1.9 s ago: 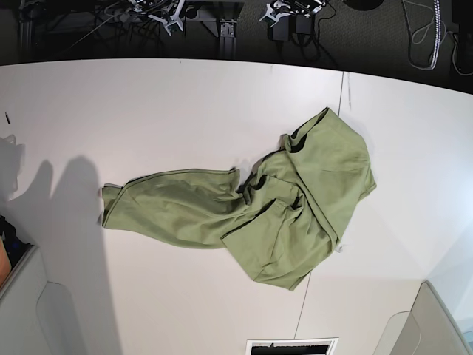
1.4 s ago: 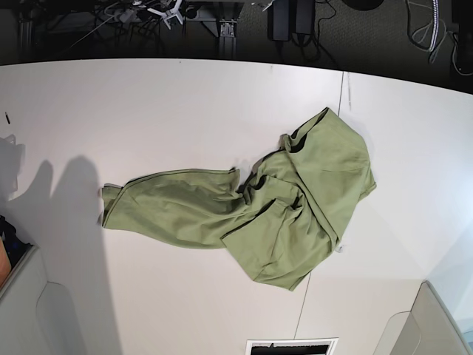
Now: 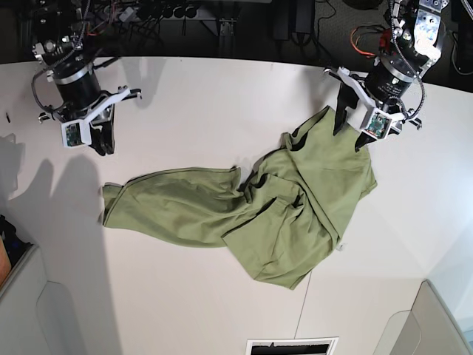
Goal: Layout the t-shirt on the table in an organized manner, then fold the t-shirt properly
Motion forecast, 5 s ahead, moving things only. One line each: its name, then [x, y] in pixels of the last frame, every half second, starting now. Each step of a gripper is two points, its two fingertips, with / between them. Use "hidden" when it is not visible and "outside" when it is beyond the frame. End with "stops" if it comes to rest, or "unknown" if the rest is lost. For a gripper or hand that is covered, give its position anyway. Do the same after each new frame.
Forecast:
green t-shirt: [262, 205] [262, 205] [262, 206] [257, 205] [252, 198] [249, 192] [249, 192] [263, 198] [266, 202] [268, 200] [269, 199]
robot's left gripper: [348, 146]/[325, 133] [318, 144]/[298, 130] [316, 141]/[304, 133] [314, 137]/[313, 136] [334, 132]/[332, 131] [325, 125]/[316, 115] [325, 125]/[316, 115] [330, 128]/[328, 127] [349, 116]/[348, 114] [343, 108]/[342, 106] [342, 108]/[341, 106]
robot's right gripper: [117, 149]/[113, 150] [135, 191]/[112, 191] [181, 192]/[162, 191] [158, 185]/[158, 185] [72, 174]/[72, 174] [137, 163]/[130, 163] [195, 132]/[176, 141] [172, 171]/[170, 171] [135, 285]/[134, 285] [128, 294]/[99, 293] [109, 194]/[81, 192]

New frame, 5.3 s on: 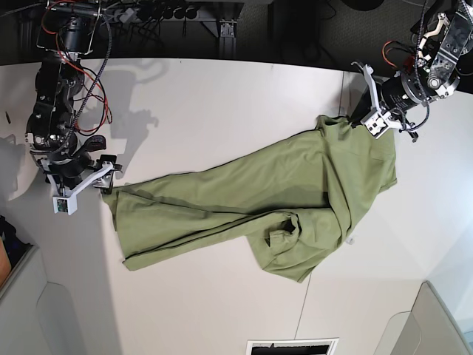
green t-shirt: [269, 199] [269, 199] [269, 199] [252, 171] [245, 161] [245, 160] [245, 160] [245, 160] [236, 152] [231, 146] [230, 145]
robot's left gripper: [342, 108]/[340, 106] [341, 108]/[340, 106] [341, 108]/[340, 106] [342, 99]/[338, 90] [340, 129]/[333, 111] [296, 181]/[286, 165] [257, 200]/[251, 185] [238, 209]/[238, 208] [242, 258]/[241, 257] [244, 281]/[239, 275] [250, 235]/[249, 234]
robot's right gripper: [110, 194]/[83, 191] [127, 197]/[101, 196] [125, 198]/[124, 198] [95, 143]/[87, 143] [108, 113]/[92, 114] [115, 167]/[115, 167] [130, 167]/[130, 167] [135, 154]/[135, 154] [135, 118]/[135, 118] [129, 141]/[129, 141] [127, 164]/[127, 164]

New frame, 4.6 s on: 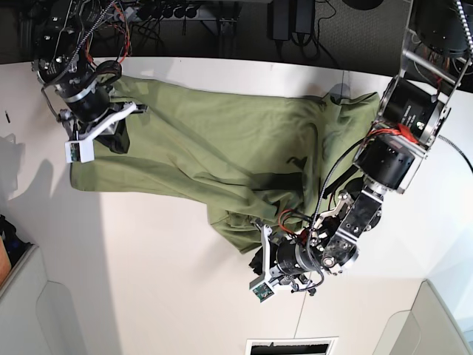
green t-shirt: [230, 145] [230, 145] [230, 145] [237, 146] [239, 145] [239, 146] [239, 146] [239, 146] [240, 148] [248, 155] [253, 158]
robot's left gripper: [248, 272]/[243, 266] [240, 245]/[239, 244] [238, 240]/[237, 239] [303, 259]/[302, 258] [314, 269]/[309, 263] [348, 210]/[339, 197] [325, 216]/[313, 205] [343, 236]/[330, 228] [333, 216]/[326, 212] [365, 210]/[364, 209] [391, 222]/[379, 214]
robot's right gripper: [127, 155]/[127, 155] [131, 156]/[131, 156] [137, 136]/[137, 136] [130, 129]/[130, 129] [121, 149]/[121, 149] [120, 150]/[119, 150] [120, 149]/[120, 149] [119, 145]/[119, 145] [119, 140]/[119, 140] [110, 133]/[109, 133] [105, 135]/[105, 135]

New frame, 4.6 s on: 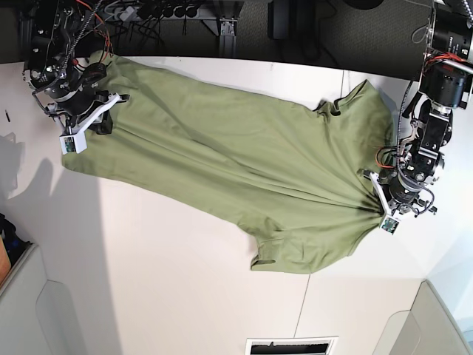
green t-shirt: [250, 157] [253, 158] [257, 159] [260, 160] [268, 161] [271, 162] [271, 162] [267, 163] [263, 164] stops
robot's left gripper: [374, 211]/[373, 210] [386, 227]/[375, 217] [378, 163]/[368, 151] [391, 169]/[390, 168] [397, 160]/[391, 153] [417, 224]/[404, 214] [242, 104]/[234, 89] [215, 87]/[207, 74] [219, 76]/[212, 63] [254, 115]/[244, 101] [371, 164]/[360, 156]
robot's right gripper: [108, 133]/[108, 133] [107, 137]/[106, 137] [109, 170]/[109, 170] [108, 171]/[107, 171] [113, 155]/[113, 155] [106, 168]/[106, 168] [105, 167]/[105, 167] [121, 168]/[120, 168] [105, 204]/[105, 204] [111, 221]/[111, 221] [162, 198]/[162, 198]

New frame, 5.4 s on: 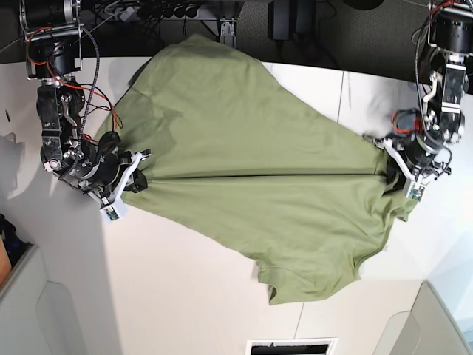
green t-shirt: [252, 168] [242, 169] [239, 169] [245, 169] [248, 174] [249, 177] [249, 177] [248, 186] [237, 185] [237, 178] [234, 179]
robot's left gripper: [386, 175]/[375, 170] [338, 229]/[328, 223] [315, 229]/[306, 220] [288, 148]/[280, 137] [310, 200]/[302, 191] [301, 220]/[294, 210] [323, 167]/[317, 156] [331, 181]/[325, 170] [313, 226]/[306, 217] [345, 231]/[338, 222] [346, 183]/[339, 174]
robot's right gripper: [143, 187]/[143, 187] [156, 143]/[156, 143] [181, 208]/[181, 208] [184, 214]/[184, 214] [177, 172]/[176, 172] [190, 174]/[190, 174] [163, 235]/[163, 235] [133, 198]/[133, 198] [153, 138]/[153, 138] [122, 174]/[122, 174] [104, 166]/[104, 166]

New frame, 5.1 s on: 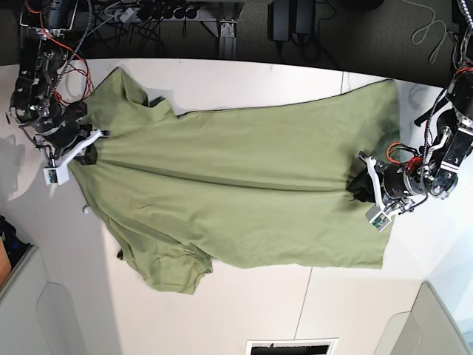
green t-shirt: [234, 180] [236, 163] [236, 163] [235, 164] [231, 167] [231, 166] [231, 160] [231, 160] [231, 160] [231, 160] [230, 171]
robot's left gripper: [350, 177]/[343, 167] [344, 183]/[338, 173] [359, 206]/[351, 197] [365, 191]/[356, 183] [362, 178]/[354, 172] [362, 178]/[354, 170] [395, 198]/[385, 189] [427, 126]/[418, 121] [403, 122]/[393, 117] [389, 184]/[378, 179] [358, 203]/[347, 198]
robot's right gripper: [94, 162]/[94, 162] [90, 188]/[89, 188] [89, 222]/[89, 222] [141, 245]/[141, 245] [95, 230]/[95, 230] [64, 248]/[64, 248] [51, 165]/[51, 165] [55, 109]/[46, 109] [65, 153]/[65, 153] [110, 198]/[110, 198] [110, 190]/[109, 190]

